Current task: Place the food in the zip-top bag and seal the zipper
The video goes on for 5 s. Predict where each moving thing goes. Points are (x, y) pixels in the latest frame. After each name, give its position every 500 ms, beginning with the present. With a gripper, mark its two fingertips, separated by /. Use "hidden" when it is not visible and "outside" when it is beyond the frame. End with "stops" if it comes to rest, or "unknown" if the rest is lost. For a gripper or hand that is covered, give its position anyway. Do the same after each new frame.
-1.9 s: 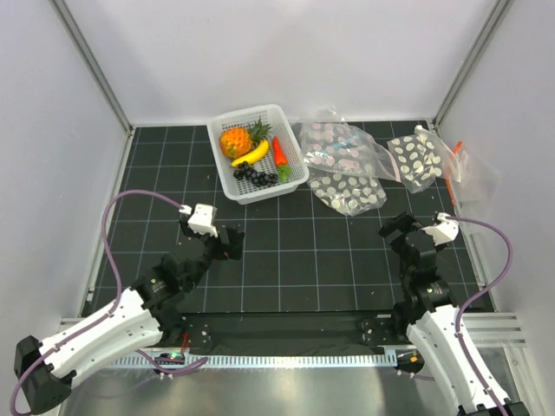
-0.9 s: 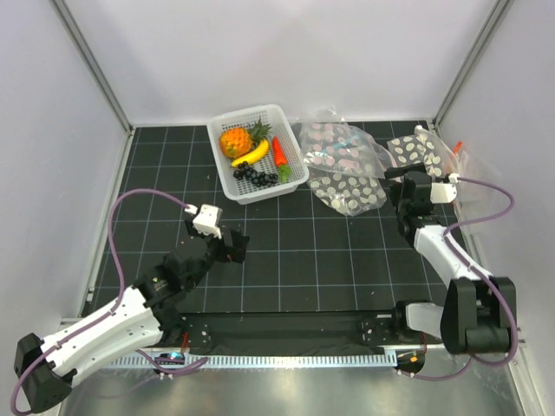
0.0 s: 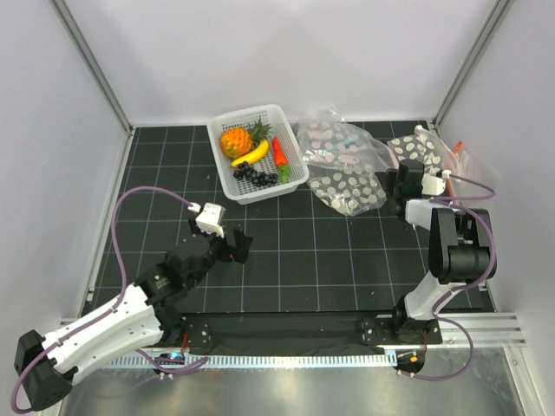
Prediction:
pink-dotted zip-top bag: (342, 146) (342, 150) (359, 172) (337, 207) (314, 255) (311, 262) (314, 268) (309, 254) (314, 252) (325, 260) (327, 257)
robot's left gripper: (221, 228)/(250, 236) (221, 228)/(250, 236) (227, 210)/(256, 214) (244, 206)/(273, 207) (233, 213)/(259, 209) (248, 209)/(275, 198) (279, 216)/(295, 210) (282, 215)/(282, 215) (287, 205)/(287, 205) (296, 219)/(296, 219) (294, 218)/(294, 219)
robot's right gripper: (392, 170)/(392, 173) (397, 161)/(397, 161) (408, 140)/(408, 140) (361, 158)/(361, 158) (308, 219)/(308, 219) (298, 235)/(298, 235) (296, 238)/(296, 238) (296, 237)/(313, 218) (294, 200)/(316, 192) (299, 205)/(319, 203) (312, 217)/(330, 216)

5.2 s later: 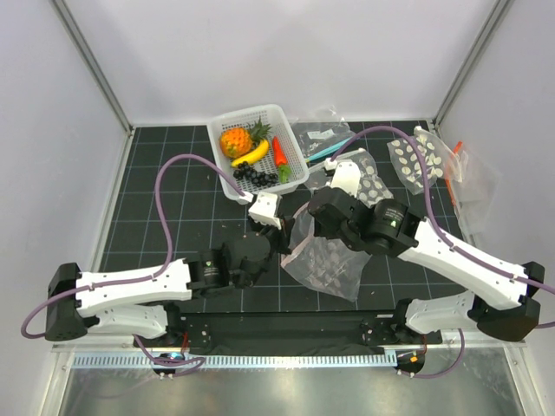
pink-dotted zip-top bag: (326, 254) (322, 238) (335, 218) (346, 226) (347, 227) (349, 212) (351, 192) (351, 192) (352, 192) (346, 199) (340, 206)
robot's left gripper: (292, 217)/(293, 217) (289, 210)/(289, 210) (298, 198)/(298, 198) (310, 200)/(310, 200) (307, 204)/(307, 204) (304, 196)/(304, 196) (307, 194)/(312, 192) (293, 181)/(321, 178) (307, 174)/(332, 175) (316, 180)/(319, 180) (307, 200)/(307, 200)
robot's right gripper: (317, 220)/(333, 219) (326, 212)/(327, 212) (346, 170)/(346, 170) (334, 203)/(341, 202) (326, 207)/(336, 206) (350, 195)/(350, 195) (359, 172)/(359, 172) (351, 181)/(351, 181) (345, 183)/(345, 183) (339, 181)/(343, 180) (349, 166)/(372, 168)

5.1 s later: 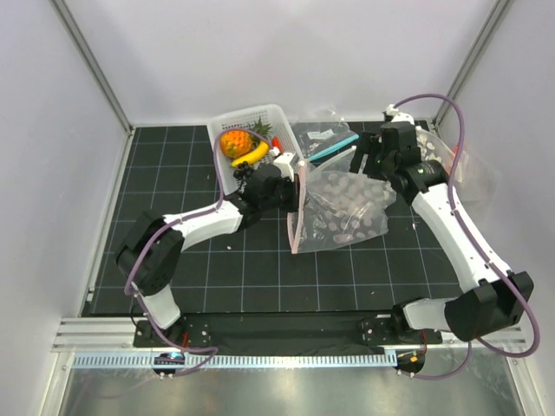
pink-dotted zip-top bag: (338, 208) (335, 207) (338, 209) (336, 203) (336, 200) (336, 201) (336, 201) (339, 198) (351, 196) (363, 200) (365, 200)
robot's left gripper: (308, 200)/(309, 200) (309, 197)/(309, 197) (306, 200)/(306, 200) (307, 188)/(307, 188) (309, 185)/(309, 185) (306, 186)/(306, 186) (307, 187)/(307, 187) (308, 182)/(308, 182) (322, 189)/(322, 189) (316, 195)/(334, 195) (295, 185)/(319, 185)
robot's right gripper: (353, 164)/(380, 169) (363, 184)/(386, 196) (381, 185)/(387, 189) (364, 174)/(387, 183) (314, 187)/(337, 185) (300, 196)/(323, 192) (313, 192)/(329, 190) (322, 187)/(327, 186) (343, 179)/(344, 179) (355, 185)/(355, 185) (357, 185)/(357, 185)

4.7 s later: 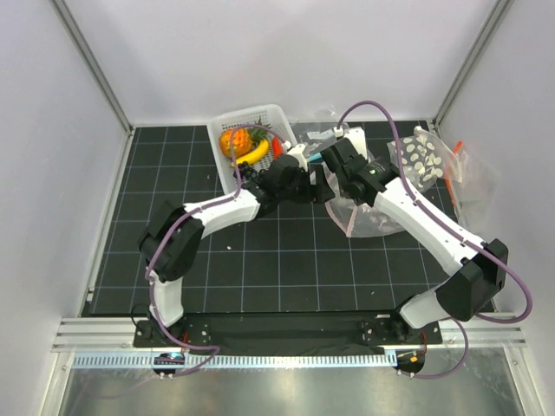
pink-dotted zip-top bag: (366, 201) (365, 199) (363, 198) (362, 197) (362, 197) (361, 197) (360, 197) (359, 197) (356, 199) (349, 202) (342, 199)
toy pineapple: (243, 140) (243, 139) (241, 139) (233, 137) (225, 134) (225, 134) (226, 136) (232, 142) (251, 147) (280, 154) (304, 156)
white plastic basket: (258, 154) (258, 154) (256, 154) (251, 151) (242, 146) (242, 146) (242, 148) (250, 164) (256, 174) stops
orange toy carrot: (280, 159) (280, 159) (280, 159) (274, 156) (265, 150) (264, 150) (264, 151) (272, 165) (277, 174) stops
yellow toy banana: (252, 155) (252, 155) hidden hidden (237, 148) (240, 148) (239, 151) (246, 166) (251, 175) (251, 175) hidden
dark toy grapes: (255, 175) (255, 175) (255, 176) (251, 174) (244, 168) (242, 168) (242, 170) (250, 186) (256, 196) stops
robot's left gripper: (312, 194)/(333, 194) (271, 165)/(298, 165) (256, 128)/(280, 143) (234, 129)/(255, 144) (232, 129)/(253, 144) (226, 107)/(250, 121) (215, 129)/(238, 139) (223, 147)/(243, 153) (237, 125)/(258, 127) (270, 147)/(284, 148) (294, 143)/(304, 149)
robot's right gripper: (357, 187)/(357, 187) (356, 184)/(357, 184) (353, 184)/(353, 184) (350, 182)/(350, 182) (348, 183)/(348, 183) (347, 182)/(348, 182) (347, 182)/(347, 182) (345, 183)/(345, 183) (342, 185)/(342, 185) (332, 191)/(332, 191) (336, 184)/(336, 184)

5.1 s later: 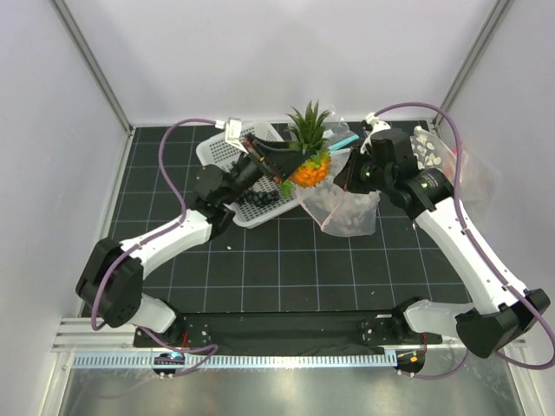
pink-dotted zip-top bag: (341, 198) (347, 198) (359, 202) (367, 195) (359, 195) (351, 195) (353, 188) (349, 190) (342, 196) stops
toy pineapple: (309, 156) (324, 172) (331, 184) (335, 184) (336, 181) (337, 180) (338, 182) (334, 186) (327, 190) (337, 204) (343, 219)
robot's left gripper: (300, 144)/(309, 150) (313, 164)/(323, 169) (319, 177)/(332, 185) (325, 175)/(336, 182) (322, 171)/(338, 180) (328, 164)/(349, 177) (327, 169)/(348, 191) (333, 177)/(344, 190) (320, 176)/(332, 192) (313, 172)/(333, 196) (292, 166)/(319, 184)
robot's right gripper: (337, 181)/(337, 181) (345, 176)/(345, 176) (347, 175)/(347, 175) (351, 174)/(351, 174) (350, 174)/(350, 174) (349, 173)/(349, 173) (350, 172)/(350, 172) (349, 175)/(349, 175) (342, 175)/(342, 175) stops

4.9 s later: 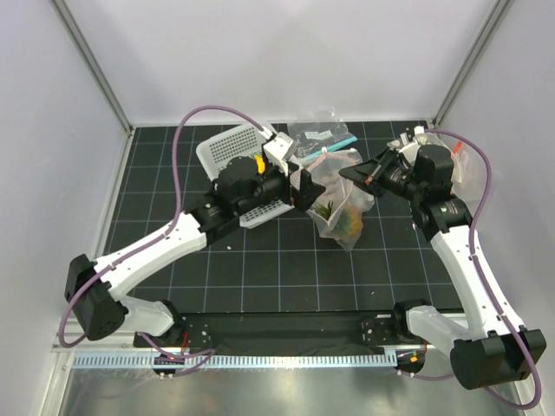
pink-dotted zip-top bag: (341, 199) (345, 198) (343, 195) (339, 197) (334, 199) (347, 201) (375, 206) (363, 217) (359, 221) stops
toy pineapple: (342, 218) (348, 219) (349, 212) (344, 214) (339, 217) (347, 215) (385, 226) (381, 234) stops
orange toy carrot: hidden hidden (277, 174) (277, 174) (277, 174) (277, 174) (278, 174) (279, 174) (282, 173) (279, 166) (287, 168)
robot's left gripper: (300, 168)/(325, 188) (293, 175)/(320, 188) (274, 169)/(303, 174) (271, 182)/(297, 186) (292, 175)/(313, 184) (259, 155)/(285, 159) (260, 169)/(287, 166) (268, 177)/(291, 165) (275, 179)/(286, 169) (271, 176)/(280, 170) (282, 172)/(291, 172)
robot's right gripper: (341, 172)/(341, 172) (351, 173)/(351, 173) (374, 161)/(374, 161) (360, 191)/(360, 191) (351, 179)/(351, 179) (370, 173)/(370, 174) (390, 176)/(390, 176) (354, 202)/(354, 202) (351, 197)/(351, 197) stops

